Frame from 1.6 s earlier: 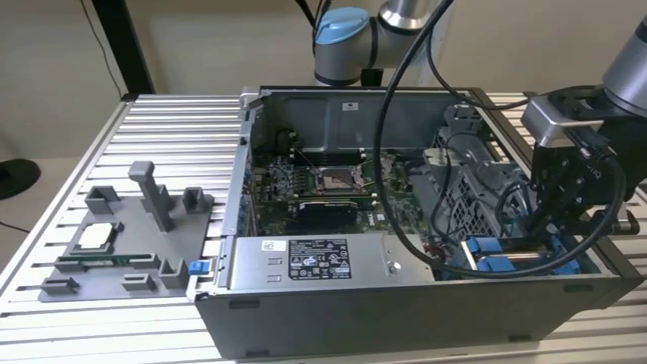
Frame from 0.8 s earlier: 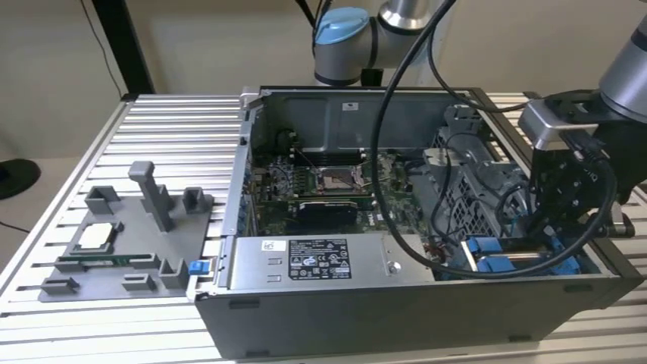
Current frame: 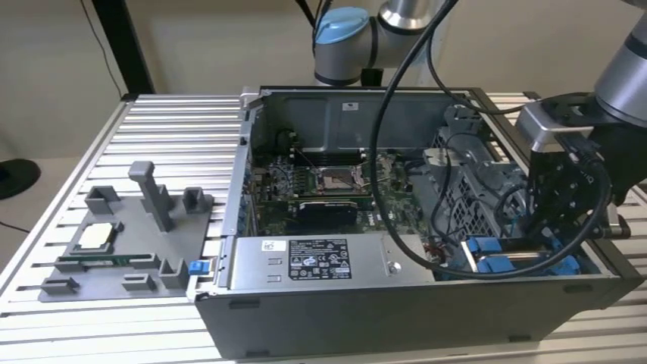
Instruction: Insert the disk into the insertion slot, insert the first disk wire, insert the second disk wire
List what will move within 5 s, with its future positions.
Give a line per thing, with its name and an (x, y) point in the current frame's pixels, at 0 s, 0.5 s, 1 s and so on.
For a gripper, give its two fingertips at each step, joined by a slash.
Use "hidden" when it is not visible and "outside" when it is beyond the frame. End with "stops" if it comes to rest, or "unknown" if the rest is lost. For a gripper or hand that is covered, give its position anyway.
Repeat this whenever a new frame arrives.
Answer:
gripper: (531, 237)/(531, 237) (531, 237)/(531, 237) (531, 237)/(531, 237) (530, 238)/(530, 238) (530, 238)/(530, 238) (531, 237)/(531, 237) (538, 228)/(538, 228) (547, 217)/(547, 217) (553, 210)/(553, 210) stops

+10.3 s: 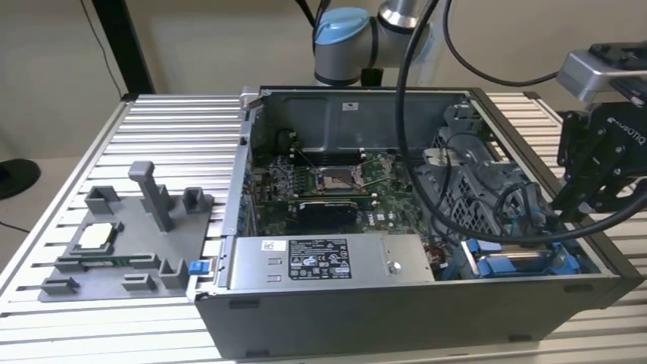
gripper: (563, 211)/(563, 211) (569, 214)/(569, 214) (560, 182)/(607, 240) (558, 184)/(605, 242) (550, 184)/(596, 241) (546, 183)/(590, 240) (545, 184)/(589, 241) (544, 186)/(587, 243) (556, 219)/(556, 219) stops

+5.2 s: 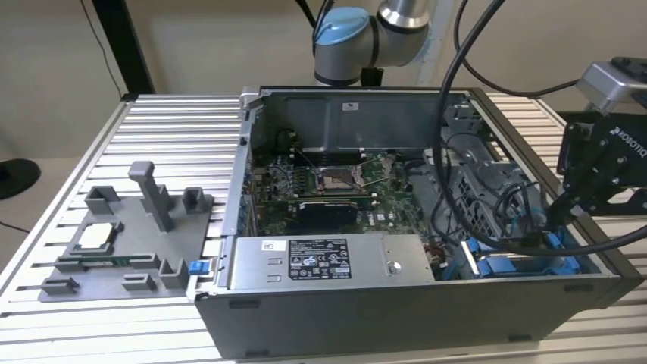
dark disk wire with connector: (516, 199) (516, 197) (514, 195) (512, 193) (509, 193) (507, 193) (506, 193) stops
gripper: (556, 216)/(556, 216) (555, 212)/(555, 212) (552, 209)/(552, 209) (546, 208)/(546, 208) (540, 208)/(540, 208) (535, 208)/(535, 208) (531, 208)/(531, 208) (529, 208)/(529, 208) (527, 208)/(527, 208) stops

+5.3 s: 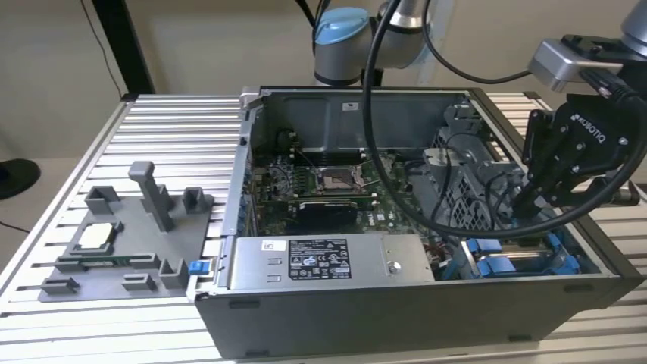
dark disk wire with connector: (500, 193) (500, 193) (500, 194) (500, 195) (500, 197) (500, 197) (500, 197) (501, 199) (503, 202) (504, 206) (505, 208)
gripper: (522, 209)/(522, 209) (522, 209)/(522, 209) (521, 209)/(521, 209) (521, 213)/(521, 213) (522, 215)/(522, 215) (522, 215)/(522, 215) (522, 215)/(522, 215) (524, 217)/(524, 217) (527, 223)/(527, 223) (528, 227)/(528, 227) (529, 230)/(529, 230)

